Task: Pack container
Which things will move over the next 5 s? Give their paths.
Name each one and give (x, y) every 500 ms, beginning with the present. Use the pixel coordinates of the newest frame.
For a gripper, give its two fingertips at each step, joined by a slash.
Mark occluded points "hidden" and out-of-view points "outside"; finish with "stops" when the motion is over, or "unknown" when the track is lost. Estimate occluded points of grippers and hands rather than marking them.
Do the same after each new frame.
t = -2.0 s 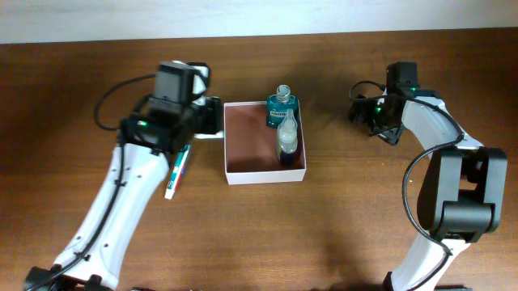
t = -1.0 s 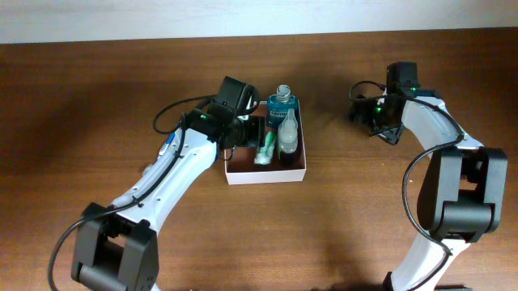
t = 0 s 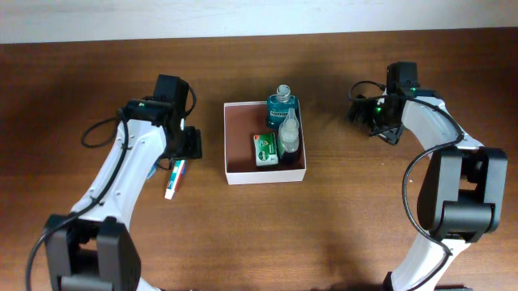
Colgate toothpaste tube: (177, 171) (177, 171) (179, 172) (180, 169) (180, 164) (195, 151) (228, 138) (244, 150) (241, 150) (238, 150) (235, 150)
robot's left gripper: (164, 155)/(194, 152) (166, 171)/(194, 169) (168, 180)/(193, 177) (177, 180)/(185, 179) (176, 188)/(179, 188) (199, 140)/(201, 140) (246, 130)/(248, 130) (237, 133)/(268, 133) (188, 133)/(224, 124) (171, 137)/(206, 126) (177, 152)/(210, 143)

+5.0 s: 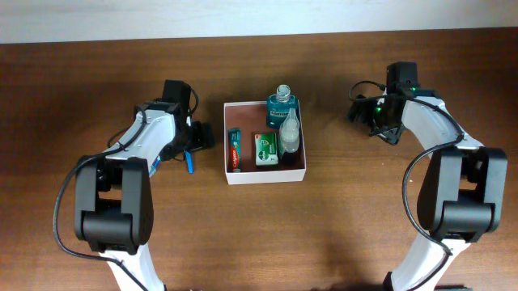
blue razor: (189, 154) (189, 154) (189, 154) (188, 156) (194, 145) (222, 135) (241, 146) (246, 148) (250, 151) stops
robot's left gripper: (177, 152)/(210, 143) (185, 150)/(199, 146) (187, 152)/(194, 150) (187, 153)/(189, 152) (192, 137)/(194, 136) (228, 130)/(230, 129) (227, 128)/(257, 127) (189, 126)/(224, 119) (141, 133)/(177, 119) (162, 152)/(182, 149) (171, 156)/(173, 156)

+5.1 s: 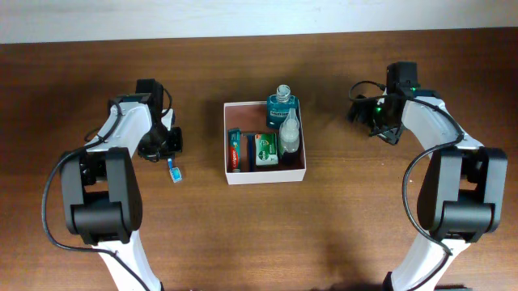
blue and white toothbrush: (170, 150) (175, 133) (227, 105) (253, 118) (247, 142) stops
robot's left gripper: (171, 156)/(173, 156) (179, 138)/(181, 137) (225, 103)/(228, 103) (253, 115)/(255, 116) (240, 119)/(265, 120) (166, 111)/(200, 101) (141, 115)/(177, 102) stops
robot's right gripper: (348, 117)/(377, 134) (348, 117)/(377, 134) (348, 117)/(377, 134) (348, 117)/(377, 134) (348, 117)/(377, 134) (348, 117)/(377, 134) (348, 117)/(377, 134) (348, 117)/(377, 134) (348, 117)/(377, 134) (349, 116)/(377, 133) (365, 84)/(396, 102)

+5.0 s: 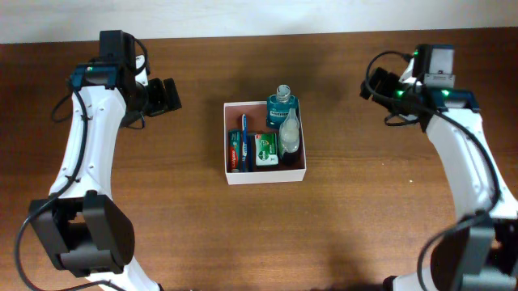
robot's left gripper: (141, 115)/(177, 102) (140, 115)/(177, 102) (140, 115)/(177, 102) (140, 115)/(177, 102) (140, 115)/(177, 102) (140, 115)/(177, 102) (140, 115)/(177, 102) (140, 115)/(177, 102) (140, 118)/(177, 105) (127, 107)/(176, 98) (79, 224)/(140, 219)
robot's right gripper: (363, 86)/(395, 104) (372, 66)/(412, 79) (418, 141)/(459, 146) (403, 162)/(448, 162) (377, 167)/(422, 167) (366, 177)/(409, 174) stops

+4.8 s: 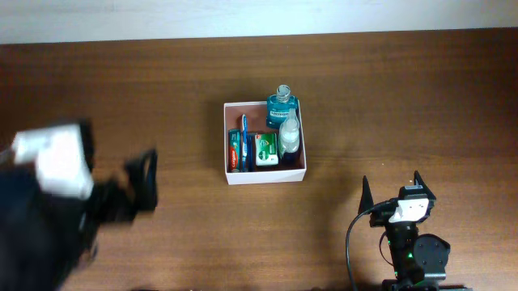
robot's left gripper: (93, 169)/(151, 163) (83, 274)/(141, 271) (113, 222)/(161, 220) (121, 182)/(166, 181) (131, 182)/(173, 179) (133, 186)/(176, 184) stops

